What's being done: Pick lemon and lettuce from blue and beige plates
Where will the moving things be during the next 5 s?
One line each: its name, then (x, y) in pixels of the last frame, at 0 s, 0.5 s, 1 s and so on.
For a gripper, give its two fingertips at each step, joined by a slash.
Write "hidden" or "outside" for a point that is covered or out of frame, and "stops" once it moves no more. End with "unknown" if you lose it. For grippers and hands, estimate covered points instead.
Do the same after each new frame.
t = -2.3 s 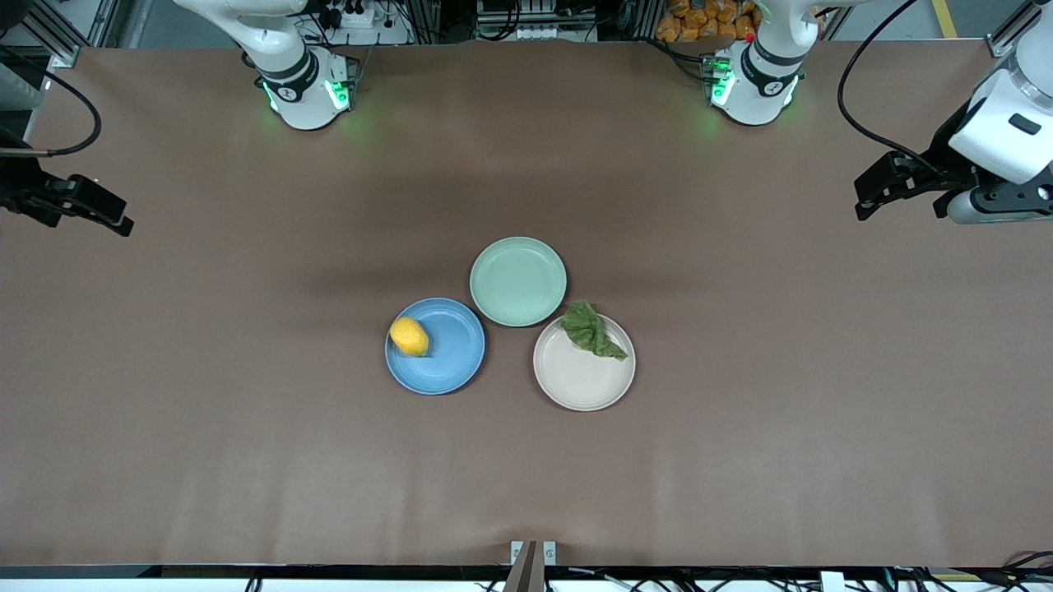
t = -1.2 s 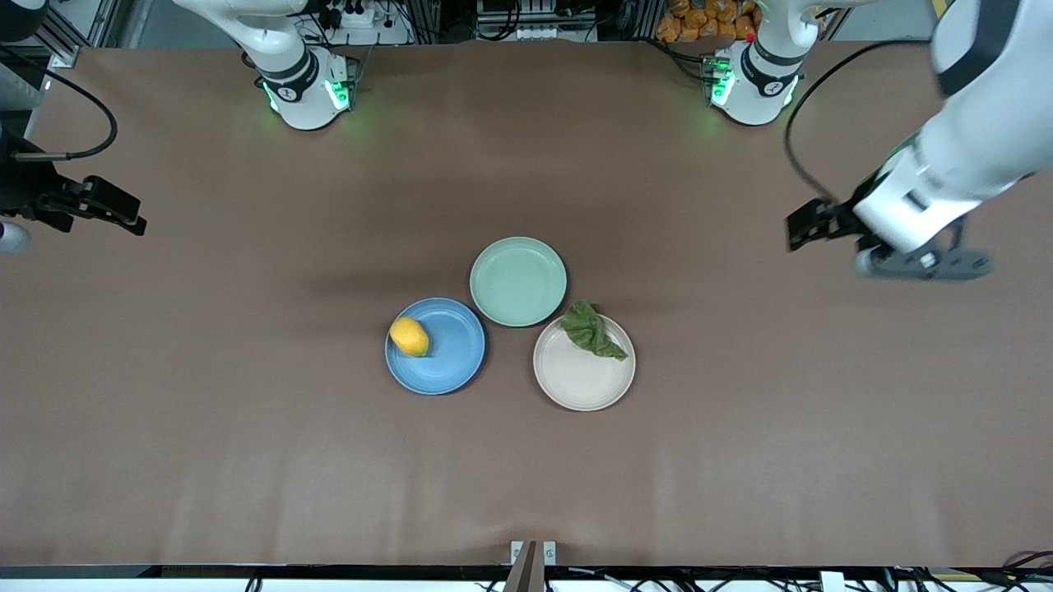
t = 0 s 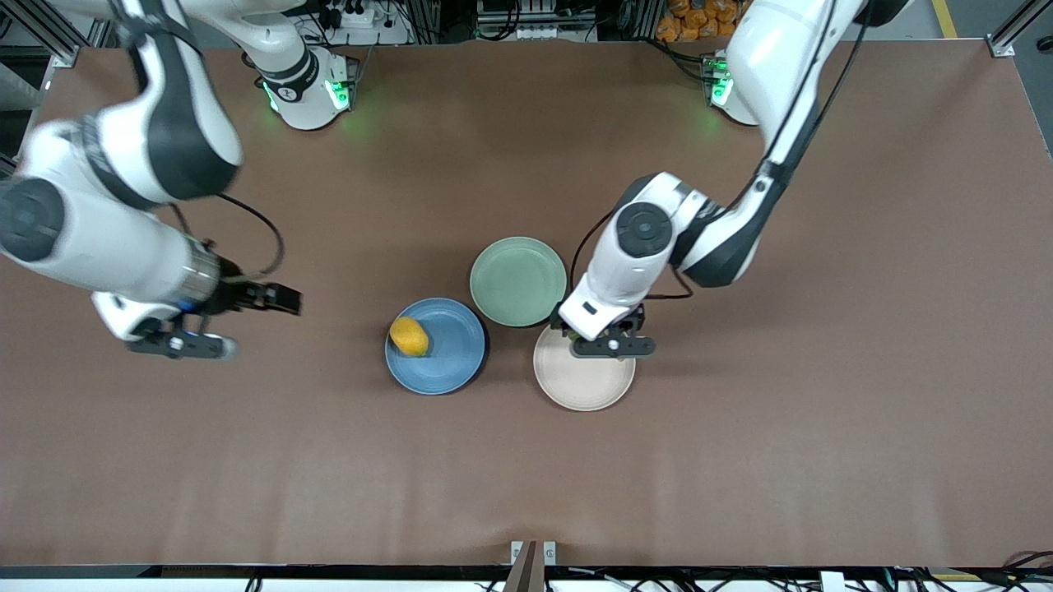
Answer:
yellow lemon: (410, 337) (410, 337) (410, 337) (410, 337) (410, 337) (410, 337) (410, 337) (410, 337) (411, 340) (410, 346) (394, 355)
green lettuce leaf: hidden hidden hidden hidden hidden hidden hidden hidden (711, 322) (754, 313) (779, 315)
robot's left gripper: (565, 332)/(613, 332) (559, 340)/(604, 343) (558, 337)/(599, 339) (566, 341)/(604, 342) (566, 339)/(594, 338) (581, 341)/(583, 341) (579, 345)/(580, 345) (607, 349)/(609, 348) (676, 344)/(678, 344) (765, 331)/(767, 331) (778, 330)/(780, 330)
robot's right gripper: (242, 304)/(296, 308) (302, 332)/(352, 336) (331, 343)/(379, 348) (353, 338)/(399, 343) (368, 340)/(413, 346) (386, 335)/(430, 342) (386, 325)/(429, 330) (389, 326)/(432, 331) (390, 332)/(427, 336) (389, 337)/(424, 342) (380, 342)/(416, 351)

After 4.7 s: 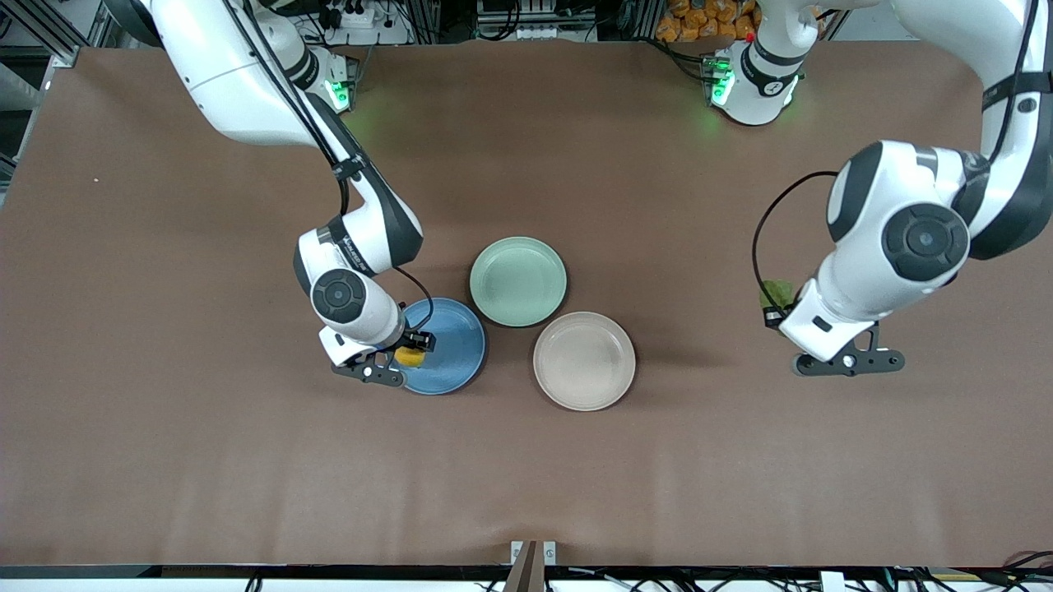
yellow lemon: (410, 349) (380, 360) (321, 376) (272, 382) (256, 379) (240, 375) (227, 372) stops
green lettuce leaf: (788, 306) (772, 322) (745, 339) stops
robot's left gripper: (789, 329)/(791, 329) (771, 338)/(773, 338) (761, 351)/(789, 347) (799, 328)/(858, 320) (825, 291)/(891, 283) (838, 277)/(906, 268) (855, 258)/(921, 248) (856, 249)/(923, 240) stops
robot's right gripper: (389, 339)/(423, 346) (363, 347)/(398, 357) (301, 366)/(337, 373) (253, 375)/(289, 380) (205, 376)/(242, 380) (189, 369)/(223, 374) (188, 363)/(231, 369) (185, 351)/(228, 357) (193, 321)/(237, 326) (192, 300)/(236, 305) (185, 287)/(233, 290)

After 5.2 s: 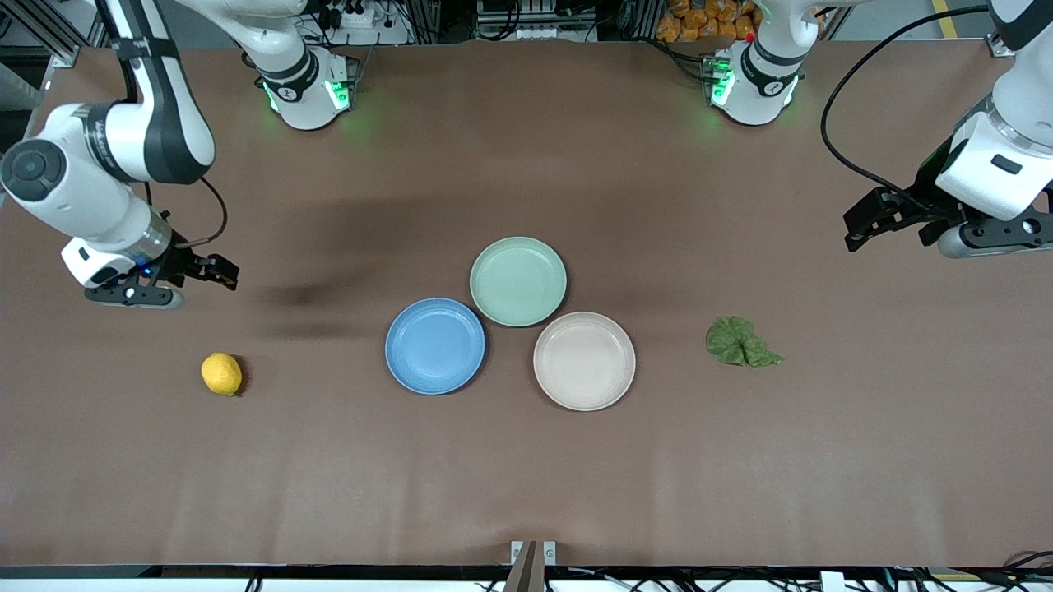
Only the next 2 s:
robot's right gripper: (183, 283)/(232, 286) (148, 268)/(203, 270) (51, 220)/(122, 223) (30, 200)/(101, 201) (28, 193)/(101, 192)

